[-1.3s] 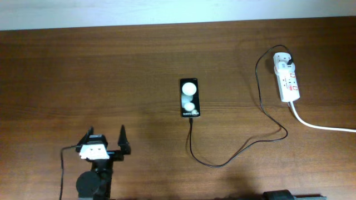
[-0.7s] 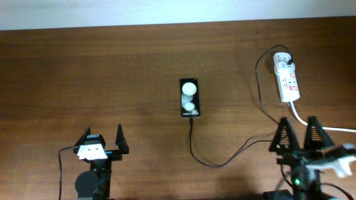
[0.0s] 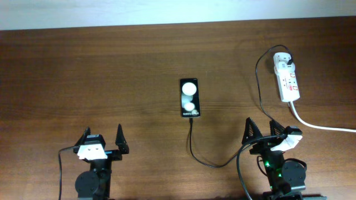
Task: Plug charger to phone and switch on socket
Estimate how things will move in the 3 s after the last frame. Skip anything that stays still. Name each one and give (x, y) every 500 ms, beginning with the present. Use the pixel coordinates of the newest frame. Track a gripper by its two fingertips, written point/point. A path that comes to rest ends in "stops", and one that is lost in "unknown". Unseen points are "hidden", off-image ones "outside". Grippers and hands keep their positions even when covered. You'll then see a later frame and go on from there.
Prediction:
robot's right gripper: (249, 119)/(271, 121) (249, 119)/(271, 121) (246, 121)/(274, 119) (246, 121)/(274, 119) (249, 121)/(278, 119) stops

